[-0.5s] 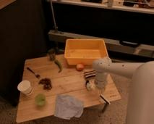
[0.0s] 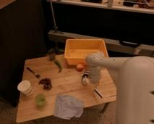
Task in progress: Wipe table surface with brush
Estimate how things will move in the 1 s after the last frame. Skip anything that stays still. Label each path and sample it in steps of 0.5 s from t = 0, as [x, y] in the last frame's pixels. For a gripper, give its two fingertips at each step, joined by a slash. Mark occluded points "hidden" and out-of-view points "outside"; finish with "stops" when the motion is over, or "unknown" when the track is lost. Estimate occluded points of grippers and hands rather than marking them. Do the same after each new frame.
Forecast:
white brush with black stripe: [97, 93] [82, 87] [73, 86]
robot's right gripper: [91, 87]/[91, 87] [75, 83]/[76, 82] [66, 85]/[67, 84]

